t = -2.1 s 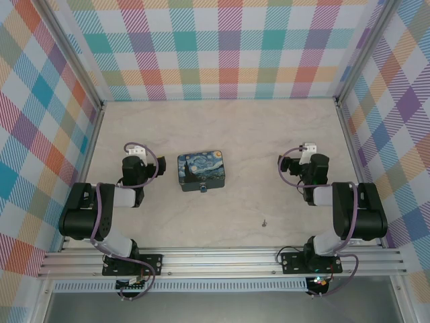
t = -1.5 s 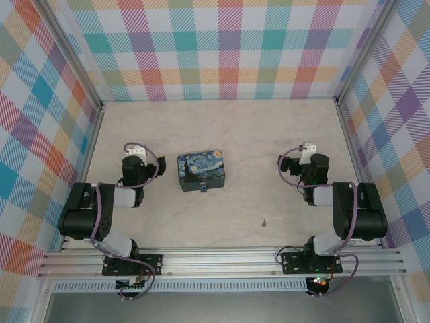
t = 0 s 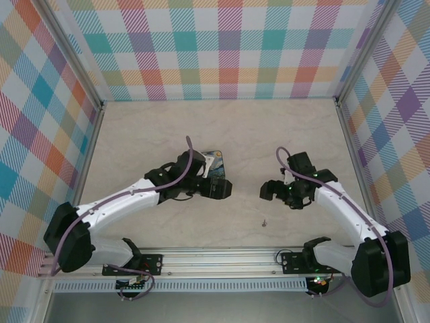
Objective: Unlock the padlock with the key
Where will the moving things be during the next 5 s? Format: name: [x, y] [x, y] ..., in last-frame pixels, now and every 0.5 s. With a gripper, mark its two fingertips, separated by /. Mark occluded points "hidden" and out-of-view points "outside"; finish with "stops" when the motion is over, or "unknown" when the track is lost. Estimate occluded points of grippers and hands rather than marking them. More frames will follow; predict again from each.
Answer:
Starry Night tin box: [201, 171] [200, 168] [199, 163] [198, 158] stops
robot's left gripper: [209, 185]/[230, 190] [220, 190]/[239, 193] [215, 180]/[235, 179] [216, 164]/[236, 162] [209, 141]/[229, 142] [203, 147]/[224, 148] [203, 148]/[223, 149] stops
robot's right gripper: [263, 196]/[283, 202] [262, 203]/[283, 210] [263, 202]/[285, 208] [261, 203]/[282, 209] [260, 218]/[274, 222] [259, 224]/[270, 226] [263, 225]/[269, 226] [261, 221]/[264, 222] [262, 222]/[266, 223] [262, 223]/[267, 224] [263, 223]/[264, 223]

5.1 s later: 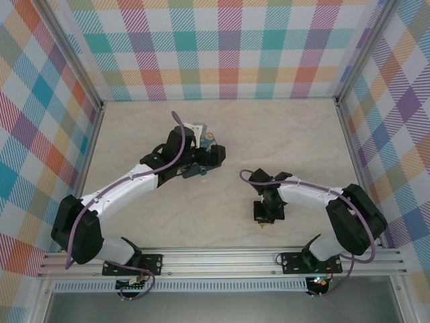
robot's left gripper: [200, 148]/[222, 150] [202, 150]/[222, 147] [211, 155]/[214, 140] [218, 151]/[215, 137] [220, 146]/[218, 139] [220, 145]/[219, 141] [221, 151]/[219, 142] [221, 150]/[220, 143] [220, 149]/[219, 146] [219, 148]/[219, 148] [220, 137]/[220, 137]
robot's right gripper: [263, 223]/[263, 223] [248, 188]/[248, 188] [229, 149]/[229, 149] [216, 140]/[217, 140] [214, 142]/[215, 142] [217, 145]/[218, 145] [218, 143]/[218, 143] [217, 143]/[217, 143] [217, 146]/[218, 146] [221, 149]/[221, 149] [231, 147]/[238, 147]

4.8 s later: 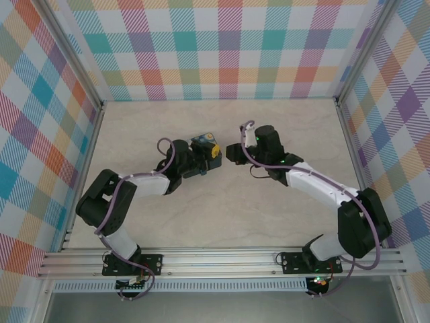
robot's left gripper: [218, 147]/[218, 146] [224, 126]/[225, 126] [232, 125]/[232, 125] [232, 124]/[232, 124] [225, 124]/[231, 125] [216, 125]/[226, 134] [227, 140]/[231, 145] [229, 144]/[229, 144] [231, 140]/[231, 140] stops
robot's right gripper: [226, 150]/[230, 149] [230, 148]/[236, 146] [229, 141]/[230, 136] [225, 140]/[225, 137] [225, 141]/[225, 141] [229, 148]/[229, 148] [226, 153]/[226, 153] [225, 152]/[226, 150] [227, 157]/[229, 150] [234, 151]/[235, 144] [230, 148]/[230, 144]

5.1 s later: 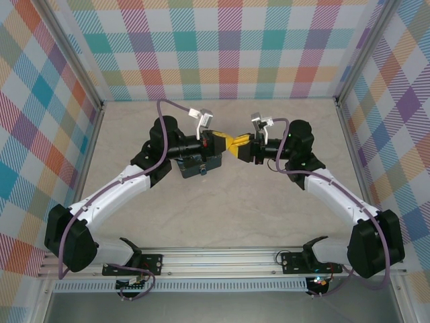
Starry Night tin box: [199, 155] [199, 155] [199, 155] [199, 156] [200, 156] [200, 157] [208, 163] stops
small metal key: hidden hidden hidden hidden hidden [244, 150] [246, 149] [235, 154] [222, 158] stops
robot's left gripper: [233, 140]/[233, 140] [232, 139]/[232, 139] [224, 133]/[231, 139] [186, 137]/[207, 135] [206, 144]/[227, 146] [213, 151]/[232, 154] [220, 164]/[238, 167] [204, 156]/[223, 157] [187, 178]/[203, 176] [194, 175]/[208, 178] [196, 177]/[209, 180]
robot's right gripper: [230, 148]/[230, 144] [230, 146]/[230, 146] [230, 148]/[231, 148] [235, 153]/[235, 152] [242, 154]/[242, 154] [247, 154]/[247, 153] [249, 153]/[249, 153] [245, 154]/[245, 154] [225, 161]/[226, 161] [222, 158]/[222, 158] [221, 158]/[222, 158]

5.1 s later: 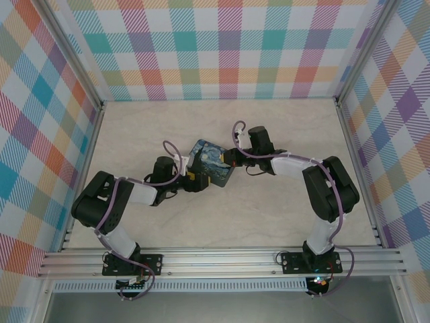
Starry Night tin box: [212, 163] [214, 161] [215, 160] [216, 159] [216, 159] [216, 159] [217, 159] [218, 157] stops
robot's left gripper: [197, 176]/[210, 180] [201, 175]/[211, 178] [206, 175]/[212, 177] [207, 174]/[213, 176] [208, 175]/[215, 176] [209, 178]/[216, 180] [209, 177]/[217, 178] [210, 174]/[215, 174] [209, 174]/[215, 173] stops

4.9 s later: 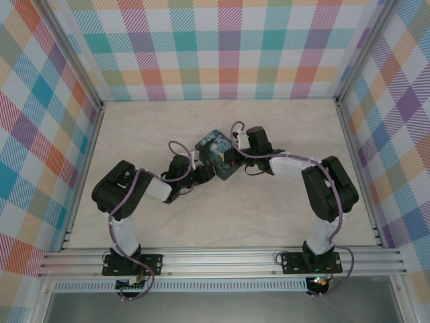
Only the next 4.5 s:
small metal key: [220, 155] [225, 156] hidden hidden hidden hidden hidden hidden hidden [229, 169]
robot's left gripper: [211, 172]/[215, 170] [212, 172]/[215, 171] [217, 175]/[220, 173] [219, 175]/[222, 173] [220, 175]/[223, 173] [221, 175]/[224, 173] [220, 175]/[223, 173] [221, 174]/[224, 172] [223, 173]/[225, 171] [225, 171]/[227, 168]
robot's right gripper: [222, 158]/[223, 158] [228, 158]/[228, 158] [233, 185]/[233, 185] [230, 189]/[230, 189] [228, 185]/[228, 184] [228, 181]/[228, 181] [228, 180]/[228, 180] [227, 179]/[228, 179] [228, 176]/[229, 176] [229, 172]/[229, 172]

